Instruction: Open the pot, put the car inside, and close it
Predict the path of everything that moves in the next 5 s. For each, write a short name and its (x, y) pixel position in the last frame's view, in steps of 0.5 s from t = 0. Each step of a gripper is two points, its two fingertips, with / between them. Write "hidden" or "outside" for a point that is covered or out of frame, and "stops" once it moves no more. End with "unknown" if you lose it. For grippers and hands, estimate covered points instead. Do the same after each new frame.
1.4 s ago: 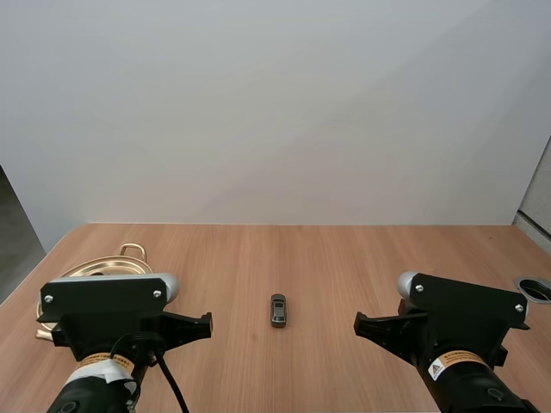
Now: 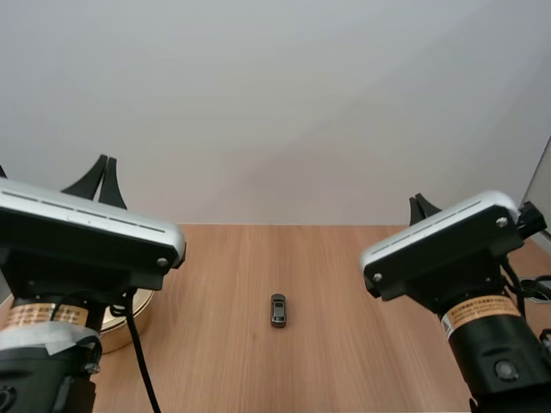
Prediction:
gold pot lid with black knob: (96, 295) (96, 295) (96, 295) (96, 295) (96, 295) (96, 295) (96, 295) (97, 296) (97, 298) (78, 258) (65, 228)
robot's left gripper: (118, 162)/(118, 162) (93, 110)/(93, 110) (52, 184)/(82, 193) (24, 238)/(94, 250) (56, 246)/(113, 257) (69, 260)/(120, 271) (64, 267)/(114, 275) (69, 266)/(118, 275) (95, 282)/(117, 284) (80, 252)/(100, 254) (61, 177)/(86, 181)
robot's right gripper: (421, 199)/(421, 199) (396, 164)/(396, 164) (330, 199)/(356, 186) (275, 233)/(317, 220) (274, 243)/(316, 229) (274, 243)/(316, 229) (274, 243)/(316, 229) (267, 238)/(309, 226) (267, 238)/(309, 226) (267, 238)/(309, 226) (267, 270)/(305, 260)

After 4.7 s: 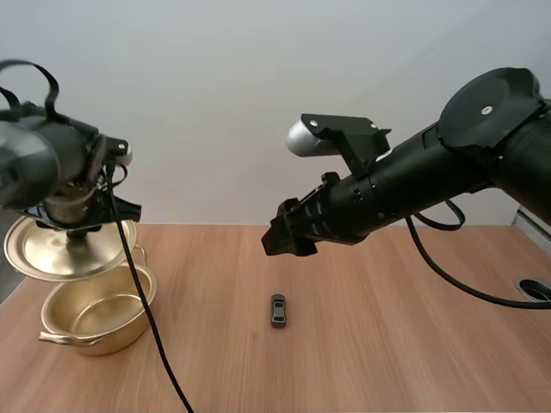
gold pot lid with black knob: (71, 242) (61, 219) (54, 202) (54, 204) (54, 205) (55, 206) (55, 206) (47, 204) (12, 209) (1, 211) (0, 211)
dark gray toy car: (278, 311) (278, 311) (278, 311) (278, 311) (278, 311) (278, 311) (278, 311) (271, 289) (205, 281) (156, 265) (122, 284)
robot's left gripper: (68, 215)/(90, 218) (42, 164)/(71, 169) (34, 176)/(65, 181) (34, 177)/(65, 182) (34, 178)/(64, 183) (36, 178)/(66, 183) (36, 178)/(66, 183) (29, 180)/(60, 185) outside/(1, 186) outside outside
robot's right gripper: (267, 244)/(309, 233) (268, 267)/(303, 259) (264, 294)/(297, 280) (267, 312)/(297, 291) (262, 319)/(290, 295) (262, 321)/(290, 298) (264, 329)/(291, 306) (266, 305)/(279, 294) (202, 295)/(214, 280) (160, 277)/(170, 259) (132, 295)/(142, 277)

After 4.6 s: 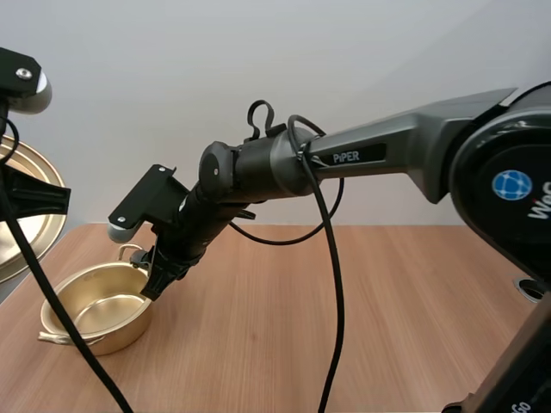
gold pot lid with black knob: (0, 211) (0, 211) (0, 210) (0, 210) (0, 211) (0, 212) (6, 223) (55, 252) (90, 266) (98, 282) (100, 290)
dark gray toy car: (147, 262) (116, 289) (107, 288) (96, 291) (103, 296) (120, 299) (118, 299) (118, 299) (118, 299) hidden hidden
robot's left gripper: outside outside outside outside outside outside outside (32, 229)/(61, 232) (83, 243)/(105, 245) (96, 261)/(116, 263) (96, 270)/(115, 272)
robot's right gripper: (152, 277)/(163, 259) (123, 304)/(133, 285) (108, 298)/(117, 280) (103, 308)/(111, 290) (92, 311)/(107, 283) (94, 308)/(111, 269) (144, 240)/(148, 234) (219, 199)/(219, 199) (240, 172)/(240, 172) (274, 165)/(274, 165) (275, 166)/(275, 166)

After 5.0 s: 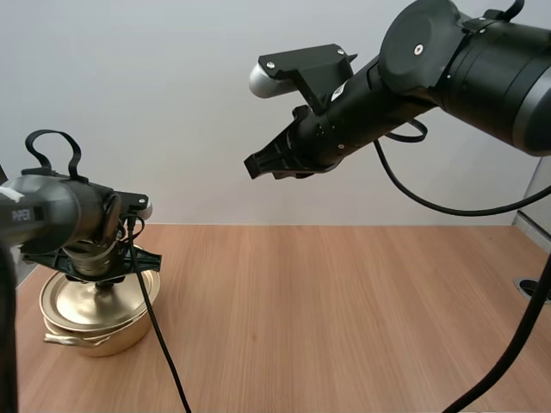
gold pot lid with black knob: (100, 290) (101, 292) (103, 293) (104, 294) (107, 293) (110, 292) stops
robot's left gripper: (96, 270)/(115, 272) (87, 274)/(106, 275) (98, 276)/(117, 276) (94, 256)/(114, 256) (105, 263)/(124, 263) (108, 274)/(127, 273) (108, 280)/(127, 280) (109, 281)/(127, 281) (92, 279)/(139, 284) (79, 242)/(127, 251) (87, 205)/(106, 212)
robot's right gripper: (275, 166)/(275, 166) (275, 167)/(275, 167) (275, 167)/(275, 167) (275, 165)/(275, 165) (278, 164)/(278, 164) (278, 165)/(278, 165) (278, 165)/(278, 165) (278, 165)/(278, 165) (278, 165)/(278, 165) (278, 165)/(278, 165) (288, 165)/(288, 165)

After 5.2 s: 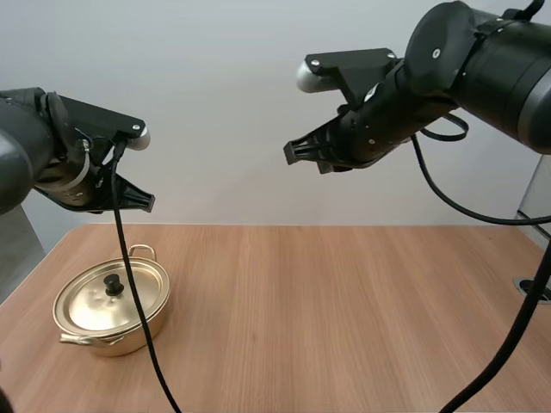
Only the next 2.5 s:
robot's left gripper: (105, 197)/(106, 197) (116, 138)/(116, 138) (148, 175)/(148, 175) (160, 254)/(161, 254) (161, 291)/(161, 291) (160, 293)/(160, 293)
robot's right gripper: (323, 162)/(323, 162) (361, 213)/(361, 213) (367, 277)/(367, 277) (379, 292)/(379, 292) (388, 288)/(388, 288) (401, 302)/(401, 302)

